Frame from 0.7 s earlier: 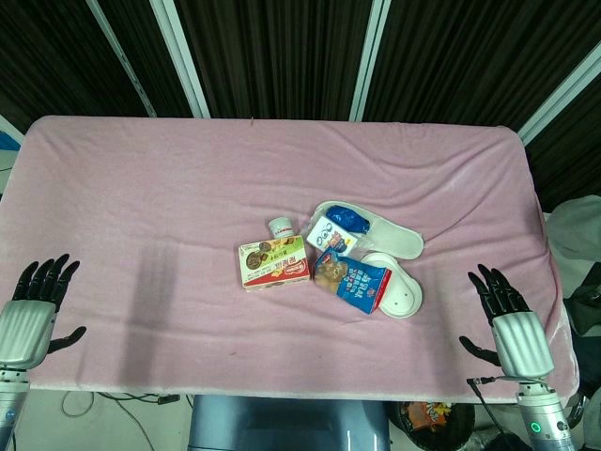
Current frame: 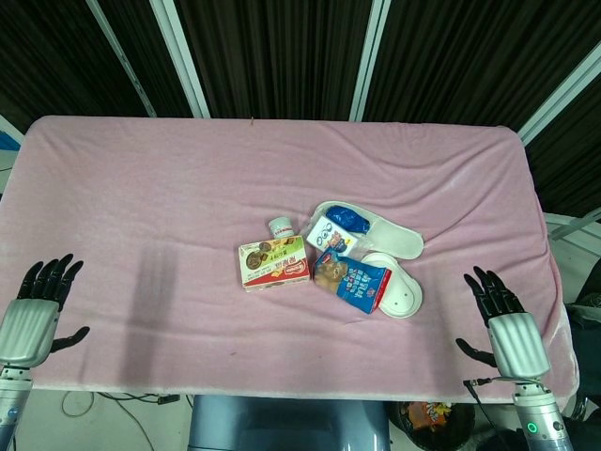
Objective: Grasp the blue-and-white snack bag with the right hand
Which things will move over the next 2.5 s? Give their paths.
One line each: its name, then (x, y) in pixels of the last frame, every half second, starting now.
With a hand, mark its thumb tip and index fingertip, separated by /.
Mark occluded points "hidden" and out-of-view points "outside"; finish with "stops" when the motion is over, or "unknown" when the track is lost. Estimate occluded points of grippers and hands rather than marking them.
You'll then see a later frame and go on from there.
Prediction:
blue-and-white snack bag: (351, 280) (351, 280) (351, 280) (352, 281) (348, 289) (393, 302)
right robot hand: (457, 340)/(465, 275) (413, 334)/(415, 270) (352, 321)/(343, 260) (338, 308)/(327, 256) (342, 303)/(332, 263) (387, 316)/(380, 275)

